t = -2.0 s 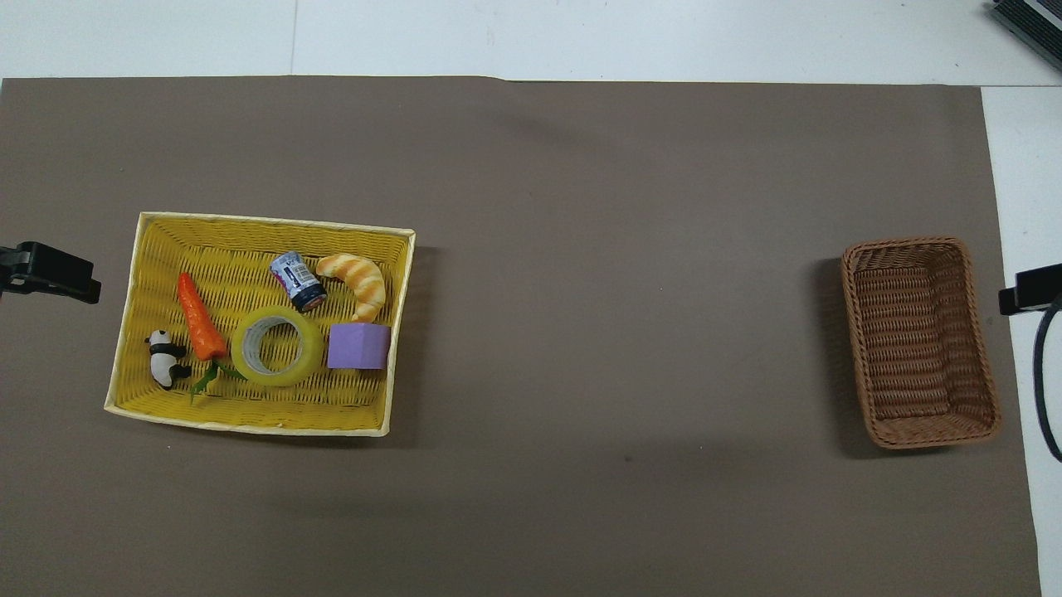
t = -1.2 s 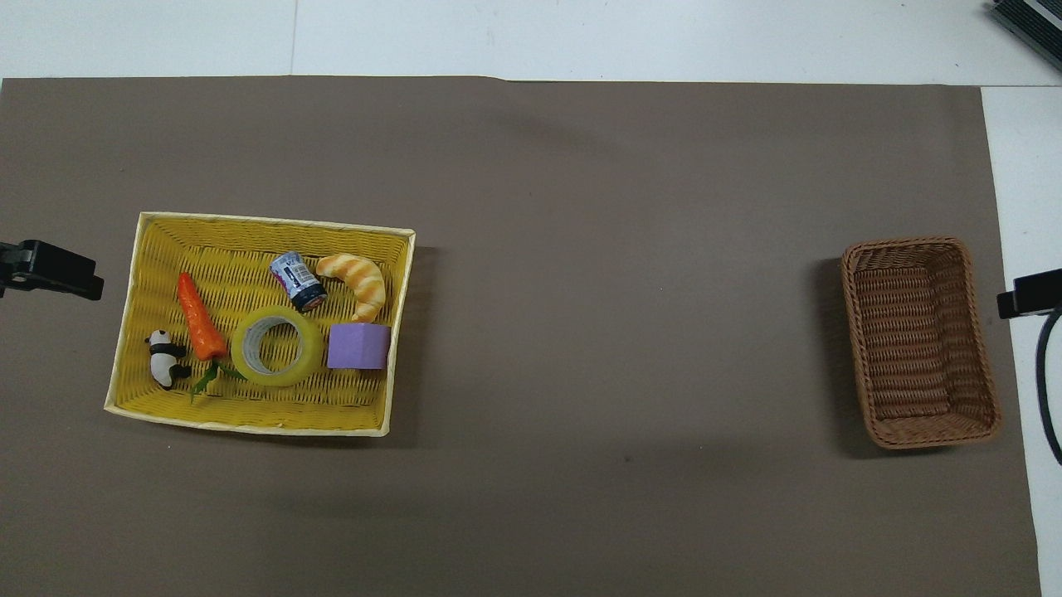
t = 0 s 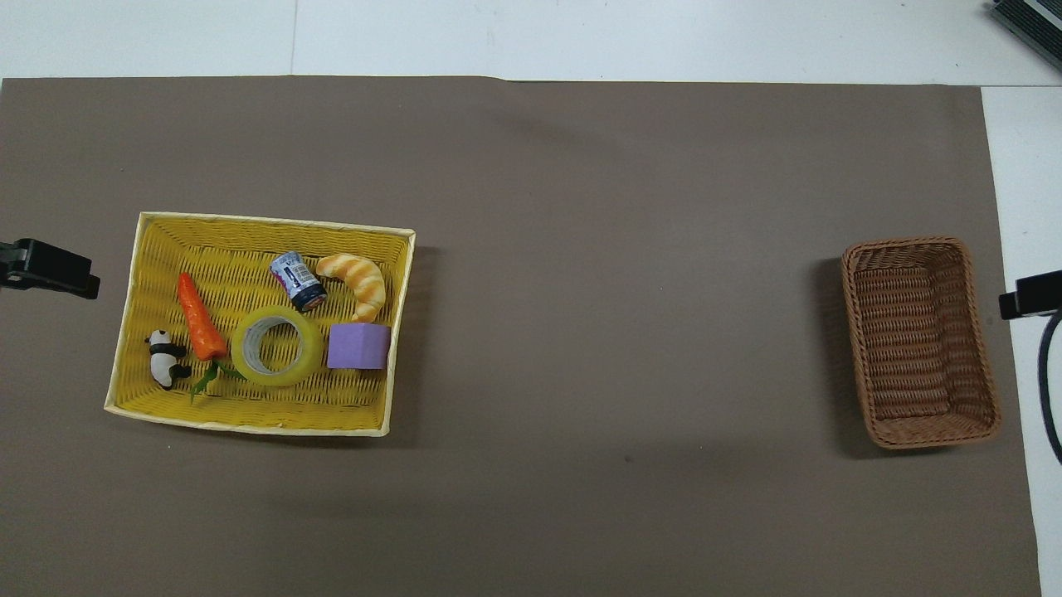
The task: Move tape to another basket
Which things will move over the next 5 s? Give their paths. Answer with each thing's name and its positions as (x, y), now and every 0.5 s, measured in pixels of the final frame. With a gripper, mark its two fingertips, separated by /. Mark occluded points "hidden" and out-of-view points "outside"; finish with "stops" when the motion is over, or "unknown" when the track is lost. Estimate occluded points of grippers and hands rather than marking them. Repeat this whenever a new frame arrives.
yellow tape roll: (277, 347) (277, 347) (277, 347) (277, 347) (277, 347) (277, 347) (277, 347) (277, 347) (273, 356) (252, 338) (234, 326)
robot's left gripper: (82, 287)/outside (86, 282)/outside (99, 272)/(8, 271) (140, 284)/(60, 272) (163, 301)/(95, 274) (226, 330)/(169, 301) (261, 350)/(212, 318) (273, 347)/(230, 319) (259, 345)/(247, 338) (236, 329)/(224, 322) (188, 300)/(172, 294)

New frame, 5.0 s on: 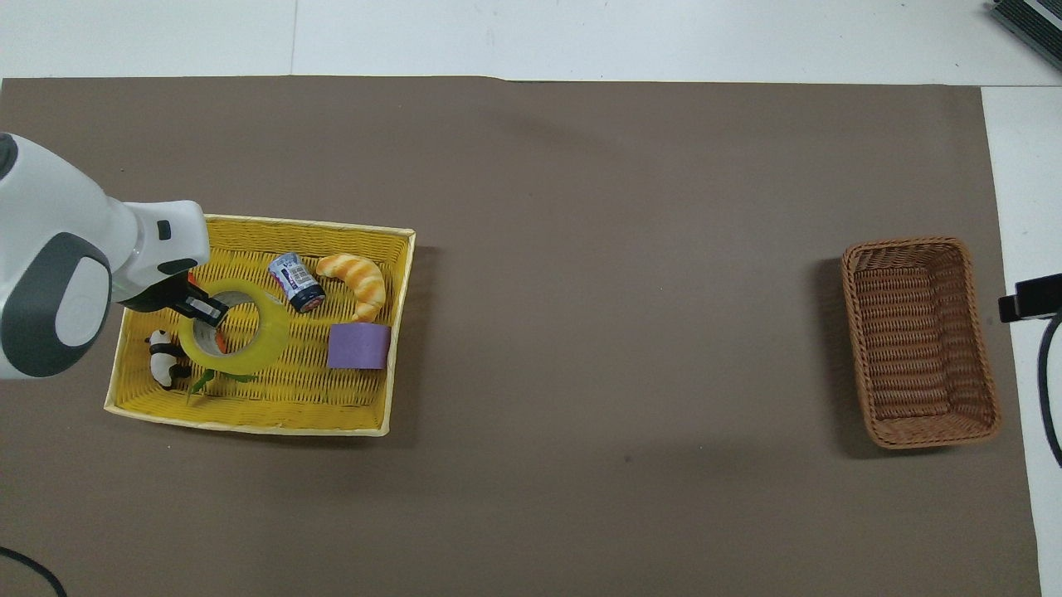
yellow tape roll: (234, 327) (192, 287) (296, 291) (431, 318) (552, 370) (608, 383) (634, 366) (634, 363) (634, 363) (643, 360) (682, 347)
robot's left gripper: (189, 300)/(173, 295) (171, 289)/(151, 289) (283, 301)/(264, 304) (421, 327)/(403, 328) (531, 370)/(512, 370) (591, 385)/(572, 384) (605, 365)/(586, 365) (605, 359)/(586, 359) (605, 362)/(587, 363) (614, 354)/(573, 355) (576, 323)/(501, 335)
robot's right gripper: outside/(1006, 315) (1054, 333)/(965, 327) (943, 346)/(863, 327) (812, 347)/(740, 313) (685, 350)/(617, 317) (686, 360)/(627, 322) (708, 382)/(652, 345) (704, 390)/(648, 355) (679, 394)/(643, 372) (674, 396)/(640, 373) (722, 381)/(686, 362)

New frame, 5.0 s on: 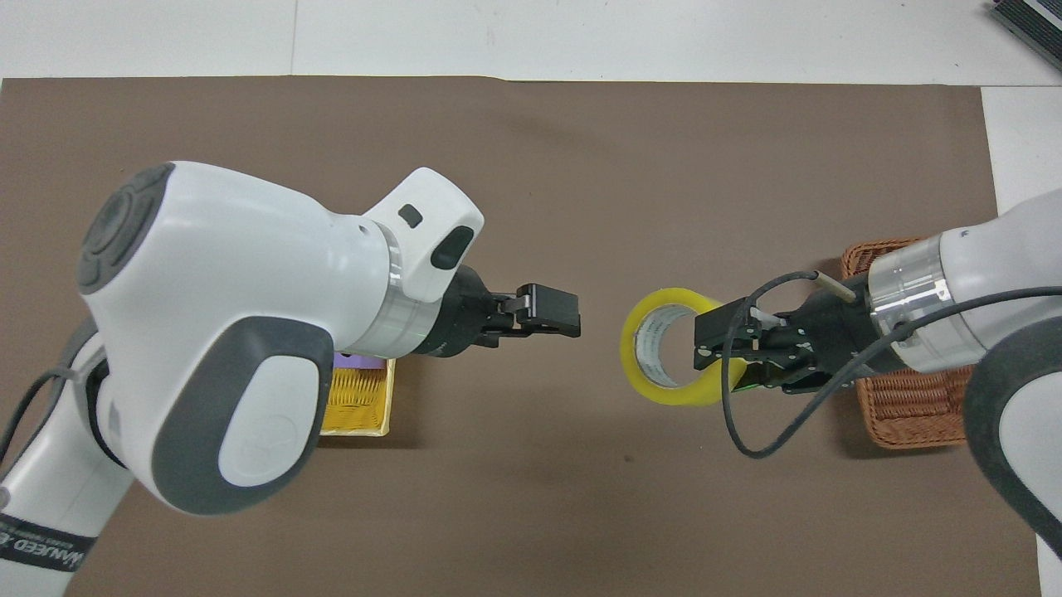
yellow tape roll: (682, 347) (736, 335) (915, 356) (923, 350) (920, 352) (922, 351) (929, 351) stops
robot's left gripper: (577, 324)/(502, 335) (450, 275)/(377, 288) (293, 227)/(217, 234) (146, 254)/(67, 251) (75, 264)/outside (103, 270)/(9, 259) (107, 277)/(13, 266) (100, 283)/(6, 273) stops
robot's right gripper: (721, 381)/(685, 362) (881, 350)/(844, 343) (959, 369)/(927, 368) (971, 357)/(938, 356) (965, 364)/(934, 362) (971, 365)/(929, 361) (998, 323)/(942, 321) (968, 288)/(901, 279) (977, 304)/(898, 286) outside/(998, 304) outside/(1010, 319)

